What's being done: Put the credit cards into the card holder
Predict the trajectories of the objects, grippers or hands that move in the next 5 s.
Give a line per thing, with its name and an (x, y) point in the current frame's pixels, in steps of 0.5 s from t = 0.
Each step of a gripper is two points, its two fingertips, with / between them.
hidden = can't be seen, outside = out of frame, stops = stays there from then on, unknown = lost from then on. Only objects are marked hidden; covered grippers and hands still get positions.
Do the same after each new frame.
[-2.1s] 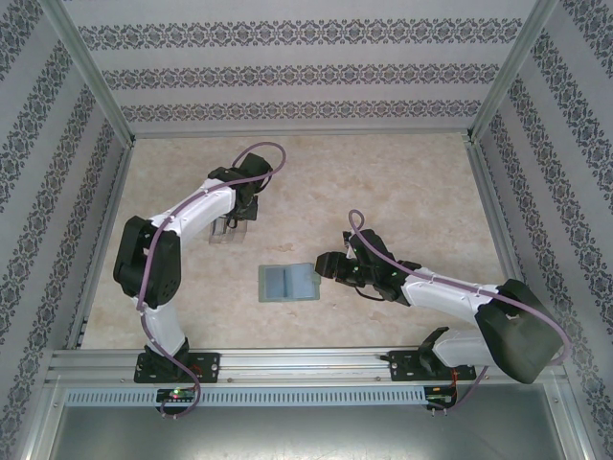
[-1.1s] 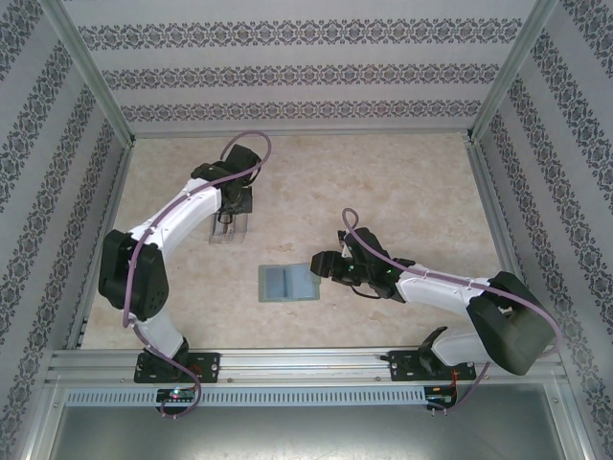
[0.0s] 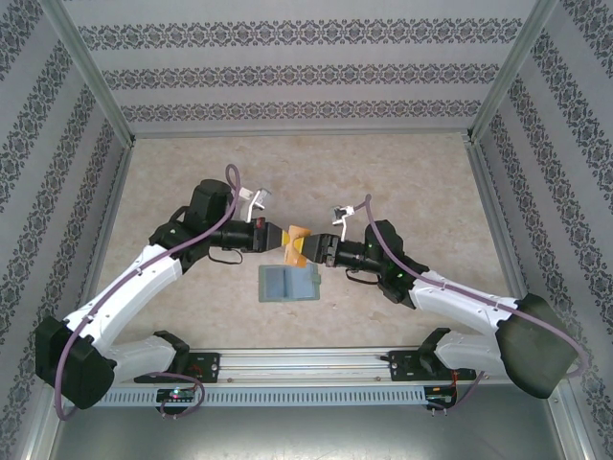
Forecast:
orange credit card: (297, 246) (303, 257) (301, 279) (293, 280) (290, 281) (286, 281) (281, 282) (282, 283) (277, 283) stops
robot's left gripper: (289, 240)/(289, 240) (286, 247)/(292, 247) (258, 278)/(266, 277) (255, 289)/(261, 288) stops
robot's right gripper: (295, 243)/(302, 244) (306, 249)/(306, 249) (300, 274)/(301, 274) (295, 273)/(296, 274) (291, 275)/(291, 275) (287, 273)/(287, 273) (278, 274)/(281, 276) (286, 271)/(292, 274) stops

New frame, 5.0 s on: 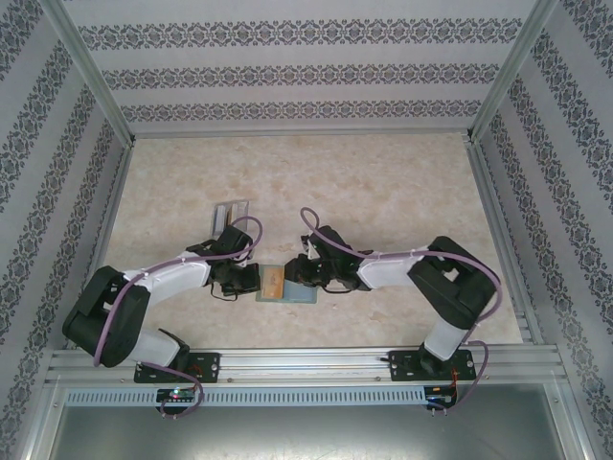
green card holder wallet: (286, 285) (286, 285) (283, 284) (278, 284) (275, 282) (273, 281) (268, 281) (272, 279) stops
robot's left gripper: (257, 288)/(258, 288) (246, 285)/(261, 282) (248, 291)/(268, 286) (257, 281)/(273, 277) (265, 278)/(276, 274) (270, 281)/(276, 279) (269, 283)/(273, 282) (275, 280)/(278, 279) stops
robot's right gripper: (284, 275)/(289, 277) (305, 277)/(316, 279) (310, 287)/(319, 287) (299, 286)/(306, 286) (292, 286)/(300, 286) (291, 281)/(300, 279) (284, 280)/(288, 279) (297, 275)/(299, 275) (287, 268)/(298, 266) (297, 270)/(301, 270) (292, 272)/(302, 269)

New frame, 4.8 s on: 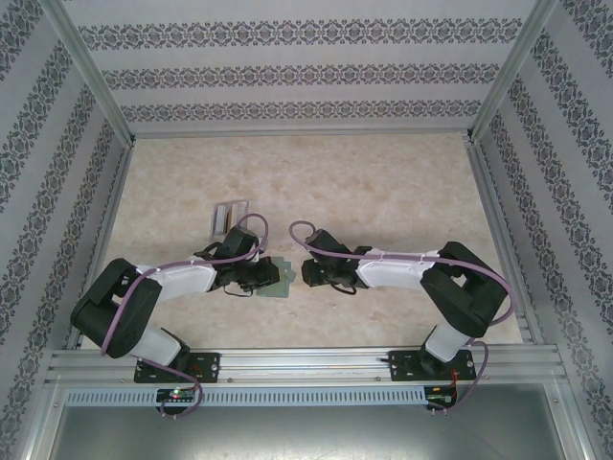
robot's left gripper: (277, 280)/(279, 279) (276, 280)/(277, 279) (275, 279)/(275, 279) (264, 281)/(268, 280) (239, 283)/(245, 281) (243, 291)/(255, 286) (257, 287)/(261, 285) (260, 286)/(263, 285) stops
robot's right gripper: (306, 273)/(313, 273) (281, 271)/(292, 267) (296, 272)/(300, 270) (296, 269)/(307, 266) (273, 269)/(289, 270) (282, 270)/(291, 270) (279, 265)/(287, 265) (281, 269)/(289, 268) (290, 265)/(290, 265) (282, 263)/(294, 262) (291, 263)/(292, 263)

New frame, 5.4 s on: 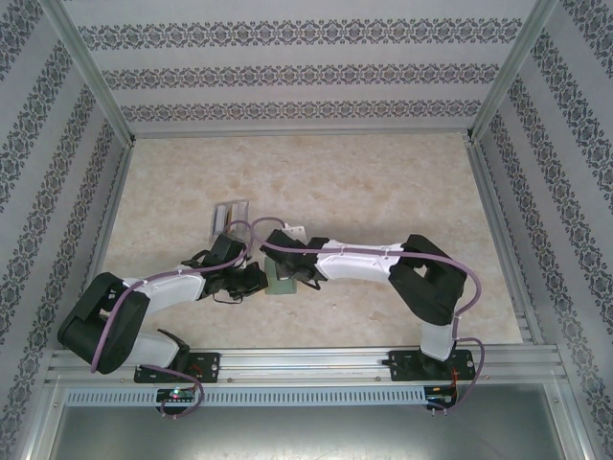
robot's right gripper: (291, 263)/(292, 263) (283, 264)/(284, 264) (280, 267)/(281, 267) (281, 269)/(281, 268) (282, 271)/(282, 270) (283, 272)/(283, 272) (284, 275)/(284, 275) (286, 274)/(287, 274) (284, 273)/(284, 273) (286, 268)/(286, 268) (282, 275)/(282, 274)

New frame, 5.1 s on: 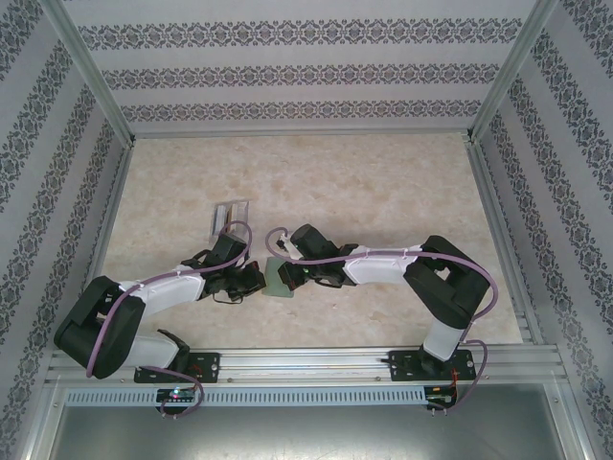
green card holder wallet: (280, 277) (280, 277) (280, 277) (280, 277) (280, 277) (280, 277) (267, 274) stops
robot's left gripper: (264, 285)/(264, 285) (264, 285)/(264, 285) (264, 286)/(264, 286) (264, 286)/(264, 286) (264, 286)/(264, 286) (264, 286)/(264, 285) (249, 276)/(255, 273) (199, 249)/(234, 241) (180, 244)/(217, 244) (178, 234)/(213, 238) (179, 215)/(212, 215)
robot's right gripper: (282, 274)/(282, 274) (282, 271)/(282, 270) (279, 271)/(279, 271) (278, 272)/(279, 272) (279, 275)/(279, 275) (280, 275)/(281, 275) (278, 268)/(286, 263) (327, 230)/(358, 217) (404, 235)/(442, 235) (401, 234)/(435, 234) (397, 216)/(430, 216)

